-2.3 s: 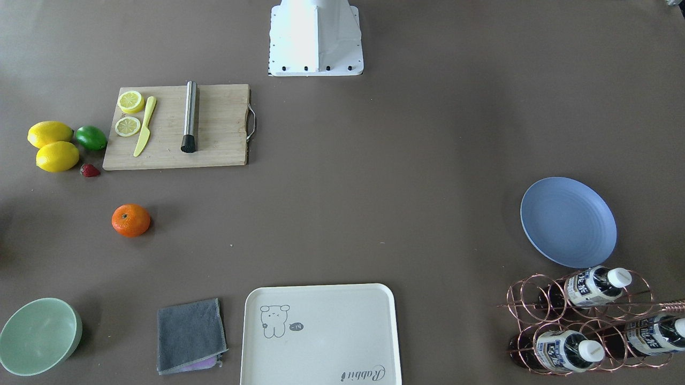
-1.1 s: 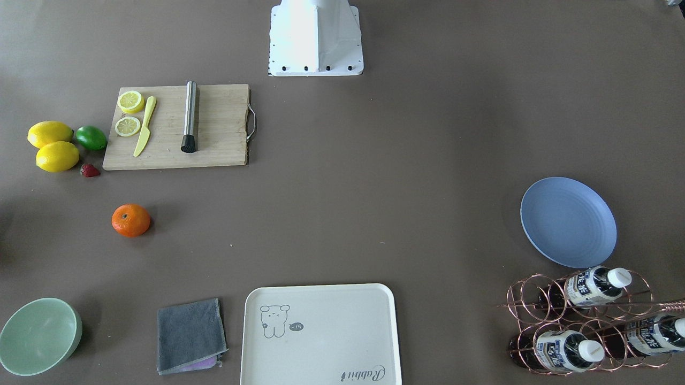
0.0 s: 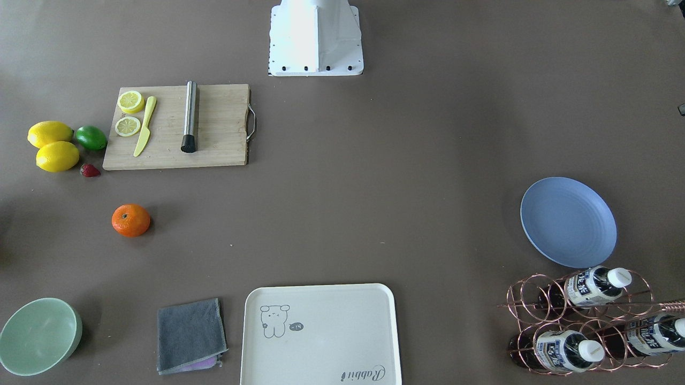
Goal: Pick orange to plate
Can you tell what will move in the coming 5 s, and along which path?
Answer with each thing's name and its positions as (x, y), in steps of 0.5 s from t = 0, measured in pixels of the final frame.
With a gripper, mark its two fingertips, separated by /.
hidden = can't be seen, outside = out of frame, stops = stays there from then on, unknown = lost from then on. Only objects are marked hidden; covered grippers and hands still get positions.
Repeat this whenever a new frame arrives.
blue plate: (568, 221) (568, 221) (568, 221) (568, 221) (568, 221) (568, 221) (568, 221) (563, 213) (553, 198) (522, 184) (434, 175)
robot's left gripper: outside/(681, 115) outside outside outside/(657, 192) (651, 222)/(614, 210) (642, 221)/(609, 210) (634, 221)/(605, 212) (621, 220)/(600, 213) (599, 209)/(597, 209) (584, 190)/(583, 190) (504, 172)/(503, 172)

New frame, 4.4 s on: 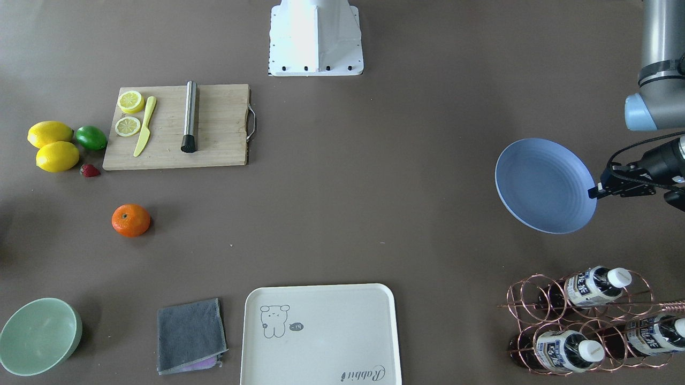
blue plate: (546, 186) (458, 177) (381, 175) (327, 187) (320, 191) stops
robot's left gripper: (591, 196)/(589, 195) (536, 175)/(535, 174) (418, 174)/(416, 174) (373, 186)/(372, 186) (376, 190)/(363, 188) (432, 196)/(400, 192) (536, 193)/(498, 189) (652, 177)/(608, 168) outside/(657, 147) stops
robot's right gripper: outside outside outside outside outside outside (38, 199)/outside (100, 202)/(54, 203) (127, 213)/(83, 215) (144, 221)/(104, 224) (153, 220)/(114, 221)

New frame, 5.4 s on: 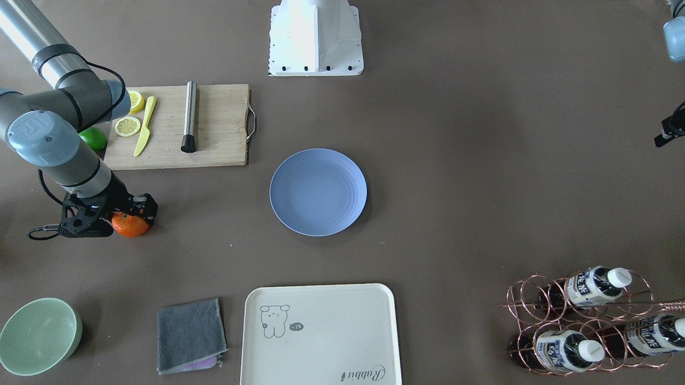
orange: (131, 220) (195, 211) (253, 201) (296, 190) (314, 185) stops
robot's left gripper: outside/(659, 144) outside/(659, 144) outside/(660, 145) outside/(660, 142) outside/(660, 141) outside/(661, 137) outside/(675, 134) outside stops
robot's right gripper: (154, 221)/(119, 221) (195, 220)/(165, 219) (279, 201)/(250, 195) (322, 194)/(294, 186) (331, 189)/(304, 181) (334, 190)/(299, 181) (287, 215)/(248, 207) (150, 244)/(103, 244) outside outside outside

